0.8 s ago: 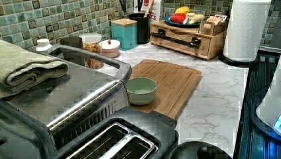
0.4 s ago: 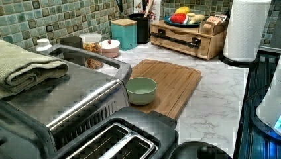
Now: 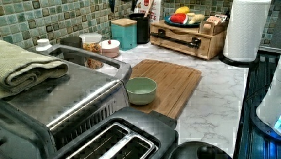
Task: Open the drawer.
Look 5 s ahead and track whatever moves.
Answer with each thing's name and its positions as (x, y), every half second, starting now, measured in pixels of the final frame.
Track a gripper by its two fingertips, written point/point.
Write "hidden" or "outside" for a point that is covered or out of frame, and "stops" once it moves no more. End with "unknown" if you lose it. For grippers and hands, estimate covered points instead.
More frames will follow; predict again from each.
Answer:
black robot gripper: (112, 13)/(133, 11) (131, 22)/(148, 18) (150, 31)/(163, 25) (159, 33)/(172, 25) (160, 33)/(172, 26) (160, 36)/(172, 28) (159, 38)/(171, 30) (161, 44)/(172, 37) (163, 54)/(174, 46) (165, 54)/(177, 46) (164, 54)/(177, 47)

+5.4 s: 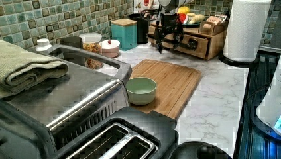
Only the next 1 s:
wooden drawer with black handle: (185, 38) (171, 44) (164, 47)
black robot gripper: (160, 54)/(174, 47) (143, 61)/(158, 54) (135, 65)/(151, 58)

